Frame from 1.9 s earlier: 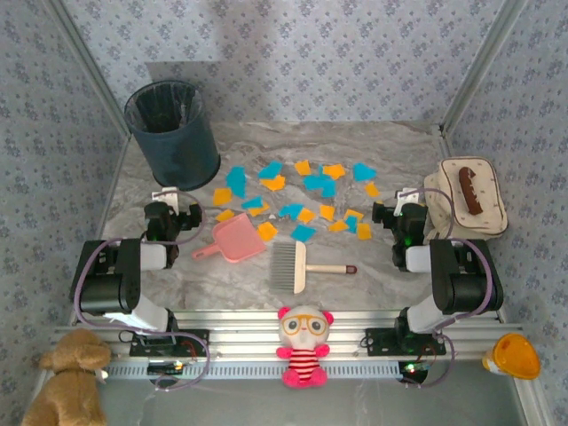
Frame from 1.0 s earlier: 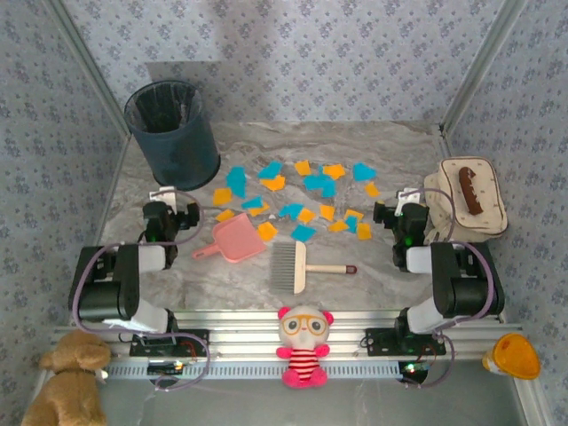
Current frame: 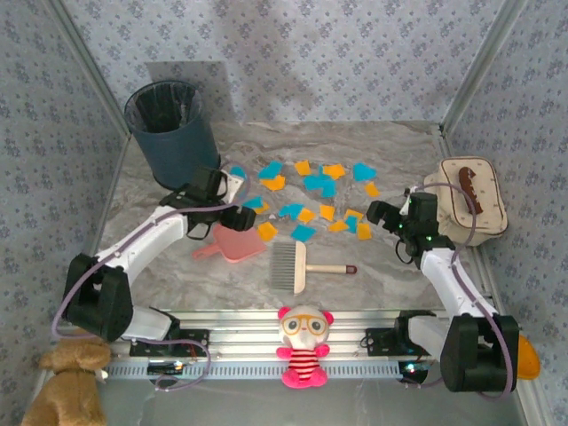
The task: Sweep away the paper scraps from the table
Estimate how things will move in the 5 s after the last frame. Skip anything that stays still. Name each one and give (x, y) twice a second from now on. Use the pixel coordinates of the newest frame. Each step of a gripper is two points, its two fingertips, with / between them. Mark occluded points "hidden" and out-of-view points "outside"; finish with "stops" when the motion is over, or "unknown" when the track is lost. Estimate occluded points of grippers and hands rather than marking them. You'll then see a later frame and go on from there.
hand brush with wooden handle: (302, 268) (302, 268) (302, 268) (302, 268) (302, 268) (302, 267) (307, 261) (313, 249) (317, 241) (320, 239) (322, 238)
robot's left gripper: (227, 208)/(251, 217) (282, 237)/(289, 255) (309, 254)/(309, 268) (316, 262)/(315, 275) (315, 266)/(314, 276) (315, 266)/(315, 272) (317, 255)/(318, 260) (323, 238)/(325, 243) (323, 227)/(326, 231) stops
robot's right gripper: (374, 208)/(400, 220) (374, 218)/(401, 230) (378, 224)/(406, 237) (378, 229)/(406, 244) (380, 231)/(408, 246) (379, 230)/(406, 245) (367, 222)/(391, 234) (349, 211)/(363, 218) (336, 213)/(345, 217) (327, 211)/(334, 214) (326, 208)/(330, 210)

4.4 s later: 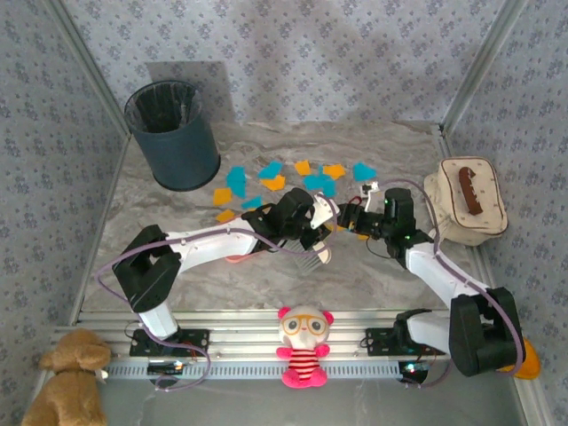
hand brush with wooden handle: (319, 239) (320, 239) (330, 233) (344, 228) (354, 227) (359, 227) (360, 227) (360, 226) (361, 226) (365, 230) (368, 233)
pink dustpan: (234, 240) (234, 240) (234, 240) (234, 240) (234, 240) (234, 239) (234, 239) (233, 239) (230, 239) (252, 229) (275, 220)
robot's left gripper: (325, 225)/(328, 229) (325, 226)/(328, 230) (320, 220)/(331, 235) (276, 209)/(289, 223) (250, 230)/(259, 243) (246, 244)/(253, 255) (246, 248)/(251, 256) (246, 251)/(249, 256) (245, 254)/(245, 254) (261, 235)/(262, 236) (290, 234)/(290, 235)
robot's right gripper: (328, 212)/(336, 215) (325, 209)/(330, 211) (331, 205)/(335, 206) (357, 201)/(362, 203) (369, 202)/(375, 204) (371, 202)/(376, 204) (373, 201)/(378, 203) (373, 201)/(378, 204) (374, 201)/(379, 204) (375, 203)/(380, 205) (383, 208)/(388, 211)

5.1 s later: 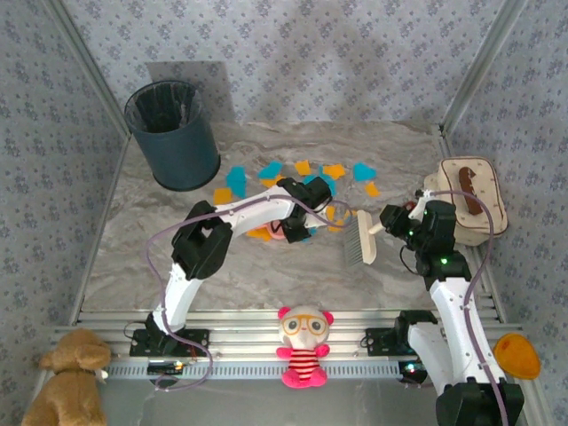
orange paper scrap: (255, 232) (255, 232) (255, 232) hidden hidden hidden hidden hidden (256, 249) stops
robot's left gripper: (292, 234)/(293, 235) (293, 230)/(299, 244) (268, 216)/(279, 232) (249, 221)/(261, 235) (250, 225)/(259, 238) (253, 229)/(259, 238) (252, 233)/(255, 238) (250, 229)/(253, 234) (250, 232)/(254, 239) (249, 234)/(254, 243) (248, 239)/(252, 245)

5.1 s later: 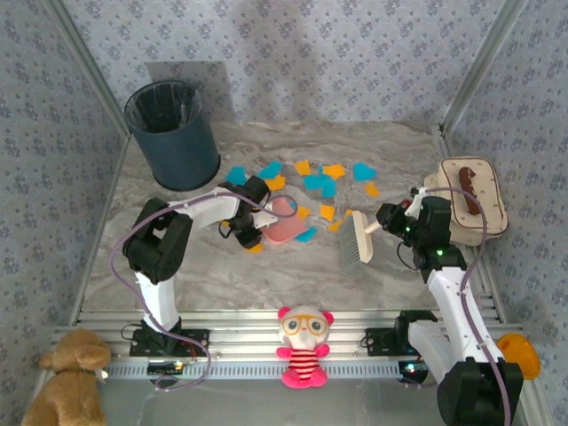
hand brush with wooden handle: (366, 233) (358, 230) (336, 218) (314, 201) (329, 210) (347, 210) (360, 211) (361, 219) (350, 223) (344, 222) (339, 220)
pink dustpan: (279, 223) (277, 219) (273, 217) (272, 221) (275, 233) (281, 238) (281, 244) (280, 246) (281, 244) (283, 242) (285, 240)
blue paper scrap: (288, 209) hidden hidden hidden (309, 215) (315, 216) (318, 217) (319, 216) (311, 212) (307, 211) (304, 210)
blue paper scrap: (304, 233) (304, 233) (304, 233) (305, 234) (313, 237) (317, 238) (317, 239) (317, 239) (317, 239) (315, 238) (312, 238)
orange paper scrap: (301, 213) (301, 212) (302, 212) hidden hidden hidden (330, 223) (330, 223) (323, 222) (317, 223) (311, 225)
orange paper scrap: (327, 212) (327, 212) (327, 212) (327, 212) hidden hidden (334, 214) (333, 214) (327, 214) (320, 218) (314, 223)
orange paper scrap: (337, 225) (337, 225) hidden (337, 225) (337, 225) hidden (337, 228) (339, 228) (329, 229) (321, 231) (313, 233)
robot's left gripper: (248, 239)/(251, 244) (247, 231)/(250, 237) (240, 228)/(243, 234) (235, 235)/(238, 242) (238, 244)/(240, 251) (248, 243)/(249, 250) (247, 245)/(248, 252) (245, 249)/(246, 255) (247, 247)/(248, 253) (251, 244)/(253, 250) (252, 244)/(254, 250)
robot's right gripper: (380, 208)/(385, 211) (376, 208)/(381, 211) (347, 195)/(352, 197) (323, 177)/(327, 179) (338, 185)/(344, 187) (351, 182)/(357, 184) (367, 189)/(375, 190) (357, 195)/(365, 195) (346, 197)/(353, 197) (334, 201)/(341, 200) (333, 200)/(340, 199)

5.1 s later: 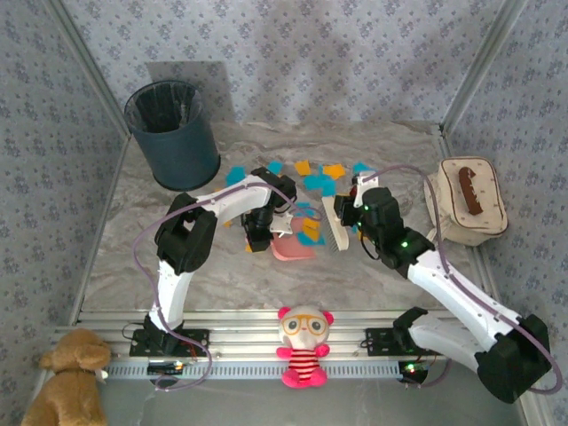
hand brush with wooden handle: (338, 219) (349, 215) (348, 218) (338, 224) (328, 228) (326, 225) (331, 212) (330, 198) (321, 193) (318, 204) (317, 217)
blue paper scrap: (304, 209) (304, 209) (304, 209) (303, 209) (302, 209) (300, 209) (299, 208) (299, 208) (298, 208) (297, 211) (295, 219)
blue paper scrap: (311, 238) (315, 237) (315, 237) (312, 239) (307, 241) (303, 243) (300, 241) stops
orange paper scrap: (310, 225) (310, 225) (309, 226) (306, 227) (300, 228) (296, 227) (292, 225) (291, 224) stops
orange paper scrap: (312, 224) (312, 223) (312, 223) (309, 222) (305, 221) (300, 221) (297, 221) (296, 220) (296, 219) (293, 220) (289, 221)
orange paper scrap: (311, 233) (311, 233) (310, 233) (305, 233) (300, 233) (296, 233) (292, 231) (291, 230) (290, 229) (289, 230) (286, 232)
orange paper scrap: hidden (325, 224) (326, 225) (318, 226) (308, 227) (303, 228) (301, 225) (302, 222) (303, 220) (301, 223) (296, 228)
robot's right gripper: (338, 196)/(345, 195) (347, 192)/(354, 191) (344, 192)/(351, 191) (330, 199)/(337, 198) (321, 204)/(328, 203) (322, 203)/(329, 202) (328, 194)/(335, 193) (319, 176)/(326, 173) (308, 175)/(314, 171) (301, 187)/(307, 183) (301, 198)/(307, 194)

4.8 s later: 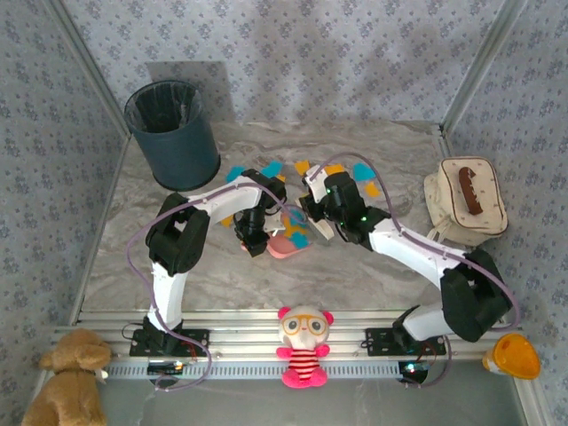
hand brush with wooden handle: (318, 215) (316, 221) (331, 216) (334, 217) (325, 219) (317, 221) (327, 220) (351, 217) (363, 218) stops
pink dustpan: (279, 237) (279, 235) (279, 236) (280, 236) (280, 236) (281, 237) (283, 236) (282, 217) (274, 184) (258, 143) (241, 116)
blue paper scrap: (296, 217) (292, 223) (307, 222) (309, 224) (302, 228) (295, 232) (294, 232) (290, 212) (278, 179) (263, 140) (244, 113)
blue paper scrap: (298, 240) (299, 239) (300, 240) (301, 240) (299, 241) (298, 243) (297, 243) (295, 222) (284, 186) (267, 147) (249, 120)
orange paper scrap: (287, 225) hidden hidden hidden hidden hidden hidden (280, 208) (268, 189) (250, 152) (233, 127)
orange paper scrap: (289, 221) hidden (289, 222) (290, 223) (291, 222) (291, 220) (292, 218) (286, 200) (270, 168) (249, 128) (231, 101)
orange paper scrap: (288, 231) (283, 233) (283, 232) (284, 232) (284, 234) (283, 236) (284, 236) (283, 218) (270, 187) (252, 151) (234, 125)
orange paper scrap: (298, 228) (292, 229) (292, 228) (293, 228) (294, 230) (295, 231) (298, 232) (295, 212) (283, 176) (265, 134) (247, 106)
robot's left gripper: (248, 251)/(251, 256) (248, 249)/(252, 254) (249, 249)/(252, 254) (250, 249)/(253, 254) (250, 249)/(253, 254) (252, 249)/(255, 254) (253, 248)/(256, 253) (254, 238)/(257, 243) (246, 214)/(251, 218) (238, 179)/(244, 181) (222, 149)/(228, 150)
robot's right gripper: (303, 196)/(308, 192) (301, 201)/(308, 198) (318, 194)/(325, 191) (321, 193)/(328, 191) (308, 197)/(315, 195) (307, 200)/(314, 197) (319, 196)/(326, 194) (350, 192)/(357, 191) (362, 195)/(370, 195) stops

